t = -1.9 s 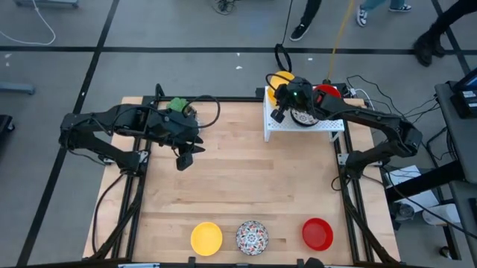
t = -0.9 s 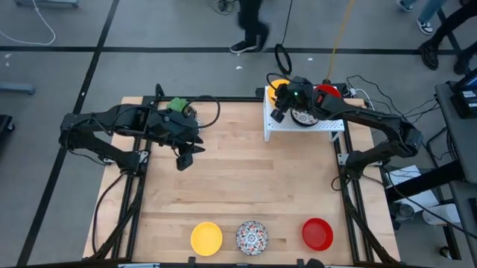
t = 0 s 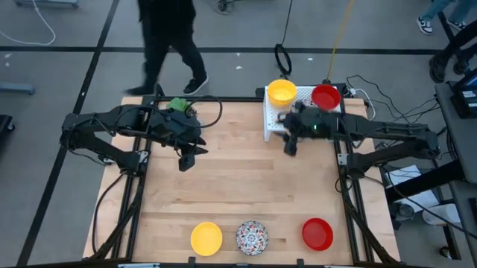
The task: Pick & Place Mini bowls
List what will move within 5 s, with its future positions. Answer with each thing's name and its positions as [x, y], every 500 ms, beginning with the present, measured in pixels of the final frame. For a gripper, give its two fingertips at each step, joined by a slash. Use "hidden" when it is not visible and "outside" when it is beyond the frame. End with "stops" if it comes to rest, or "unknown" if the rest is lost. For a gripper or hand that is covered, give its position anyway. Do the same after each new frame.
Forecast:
floral patterned mini bowl: [252, 237] [252, 237] [252, 237] [251, 237] [250, 237] [247, 224] [250, 206] [268, 159] [291, 121] [305, 107] [306, 109]
robot's left gripper: [207, 144]/[207, 151] [215, 156]/[215, 163] [219, 165]/[219, 172] [225, 168]/[226, 175] [224, 169]/[225, 175] [224, 169]/[225, 175] [224, 169]/[225, 175] [224, 169]/[225, 175] [223, 169]/[223, 175] stops
robot's right gripper: [273, 130]/[275, 122] [273, 183]/[272, 173] [275, 230]/[269, 222] [272, 245]/[265, 238] [264, 241]/[258, 236] [259, 234]/[259, 233] [259, 217]/[259, 217] [271, 175]/[271, 175] [284, 137]/[284, 137] [301, 119]/[301, 119] [302, 120]/[302, 120]

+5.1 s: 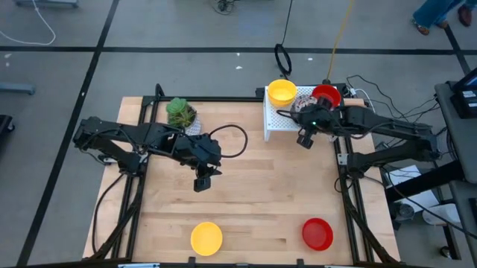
red mini bowl: [317, 234] [317, 234] [317, 234] [317, 234] [317, 234] [317, 234] [317, 234] [317, 233] [311, 218] [298, 180] [284, 141]
robot's right gripper: [301, 120]/[301, 120] [298, 121]/[298, 121] [297, 122]/[298, 120] [299, 120]/[302, 114] [295, 171]/[296, 165] [311, 219]/[310, 214] [318, 222]/[318, 217] [316, 222]/[315, 220] [302, 220]/[302, 220] [282, 176]/[282, 176] [287, 130]/[287, 130]

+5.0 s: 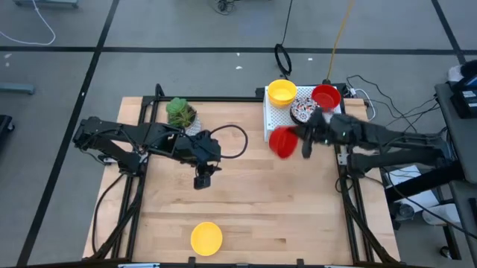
red mini bowl: [284, 141] [304, 112] [313, 99] [319, 91] [320, 86] [321, 84] [324, 79] [326, 91] stops
robot's left gripper: [221, 161]/[221, 168] [221, 161]/[221, 168] [221, 158]/[222, 165] [221, 157]/[222, 164] [221, 157]/[222, 164] [219, 157]/[219, 164] [216, 157]/[216, 164] [212, 160]/[212, 167] stops
robot's right gripper: [287, 130]/[287, 130] [316, 92]/[316, 92] [324, 91]/[324, 91] [325, 83]/[325, 83] [331, 79]/[331, 79] [333, 80]/[333, 80] [339, 75]/[339, 75] [342, 89]/[342, 89] [342, 94]/[342, 94] [338, 93]/[339, 93] [337, 92]/[342, 92]

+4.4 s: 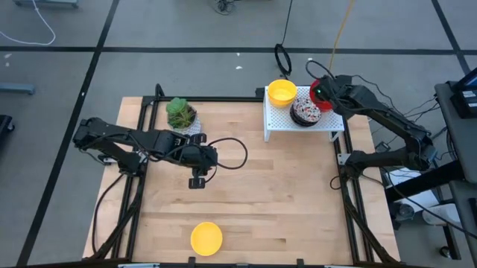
yellow mini bowl: [206, 238] [206, 238] [206, 238] [206, 238] [206, 238] [211, 245] [213, 248] [213, 248] [211, 246] [215, 230] [232, 181]
robot's left gripper: [211, 161]/[211, 168] [211, 161]/[211, 168] [211, 161]/[211, 168] [195, 187]/[197, 192] [196, 211]/[198, 216] [196, 222]/[198, 227] [200, 223]/[202, 228] [205, 228]/[206, 233] [206, 231]/[207, 236] [211, 224]/[211, 224] [232, 171]/[232, 171]
robot's right gripper: [339, 93]/[339, 93] [336, 93]/[340, 93] [330, 83]/[336, 82] [304, 95]/[309, 91] [295, 111]/[299, 106] [290, 118]/[294, 113] [288, 117]/[291, 112] [289, 117]/[292, 112] [289, 117]/[292, 112] [289, 117]/[292, 113] [283, 131]/[285, 125]

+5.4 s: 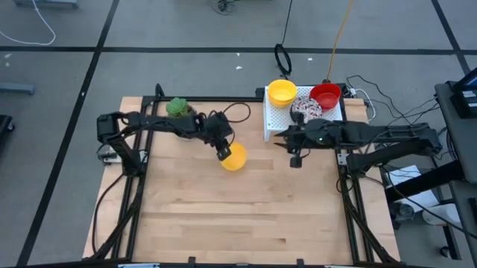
yellow mini bowl: [233, 156] [232, 154] [232, 154] [232, 154] [232, 154] [232, 154] [233, 153] [242, 139] [267, 107] [290, 84] [294, 83]
robot's left gripper: [230, 146]/[230, 146] [226, 143]/[227, 144] [224, 137]/[228, 142] [209, 124]/[212, 130] [197, 120]/[199, 126] stops
robot's right gripper: [275, 141]/[275, 135] [266, 145]/[266, 139] [262, 156]/[262, 148] [245, 166]/[243, 158] [236, 169]/[234, 162] [235, 167]/[234, 160] [235, 164]/[234, 163] [236, 161]/[236, 161] [259, 120]/[259, 120] [278, 94]/[278, 94] [282, 91]/[282, 91]

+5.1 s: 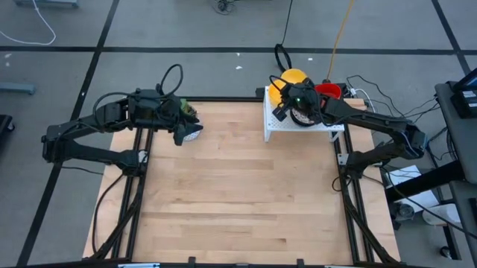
yellow mini bowl: [294, 83] [291, 84] [283, 85] [283, 84] [284, 84] [284, 87] stops
robot's left gripper: [200, 120]/[203, 126] [200, 120]/[203, 126] [200, 120]/[203, 126] [200, 120]/[203, 126] [200, 120]/[203, 126] [200, 120]/[203, 126] [200, 120]/[203, 126] [200, 120]/[203, 126] [200, 119]/[203, 126] [183, 129]/[181, 138] [183, 147]/[180, 156]
robot's right gripper: [282, 92]/[282, 92] [279, 93]/[279, 93] [272, 94]/[272, 94] [272, 93]/[272, 93] [273, 92]/[276, 88] [272, 86]/[278, 79] [277, 94]/[283, 87] [290, 120]/[295, 113] [291, 137]/[294, 130] [294, 142]/[297, 135] [293, 144]/[296, 137]

